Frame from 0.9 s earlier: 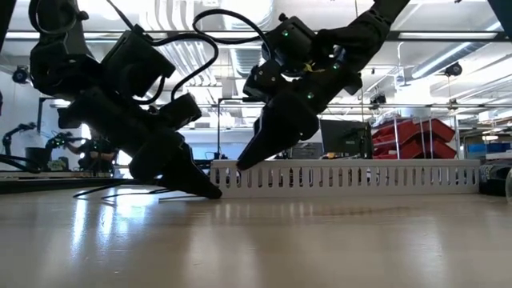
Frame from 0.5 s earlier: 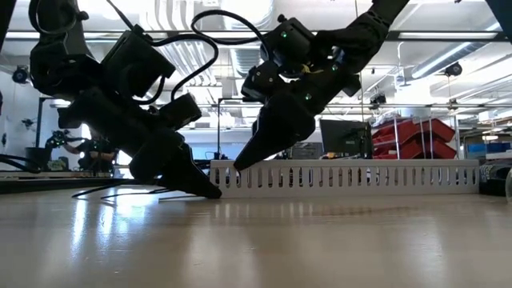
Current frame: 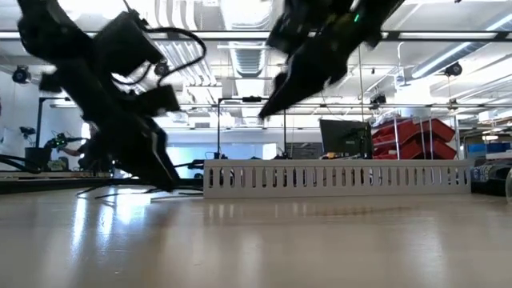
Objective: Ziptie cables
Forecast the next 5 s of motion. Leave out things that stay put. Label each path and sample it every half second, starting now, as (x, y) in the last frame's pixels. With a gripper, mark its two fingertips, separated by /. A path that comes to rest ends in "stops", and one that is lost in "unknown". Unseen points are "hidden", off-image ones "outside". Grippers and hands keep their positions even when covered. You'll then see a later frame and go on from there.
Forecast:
white slotted cable duct: (338, 178) (338, 178) (305, 178) (290, 178) (284, 178) stops
black cable bundle: (219, 183) (224, 183) (213, 183) (207, 182) stops
left gripper: (179, 183)/(170, 190) (172, 90)/(171, 105) (174, 37)/(179, 51) (163, 28)/(169, 39) (149, 26)/(154, 36) (117, 14)/(123, 25) (121, 38)/(128, 49) (126, 58)/(132, 67) (128, 71)/(135, 79) (129, 76)/(135, 84) (129, 79)/(136, 87)
right gripper: (258, 114)/(262, 118) (348, 138)/(353, 140) (315, 156)/(319, 158) (326, 114)/(331, 117) (360, 40)/(364, 46) (378, 42)/(383, 47) (405, 32)/(408, 39) (410, 39)/(413, 44) (412, 60)/(415, 66) (416, 62)/(419, 68) (421, 59)/(424, 65)

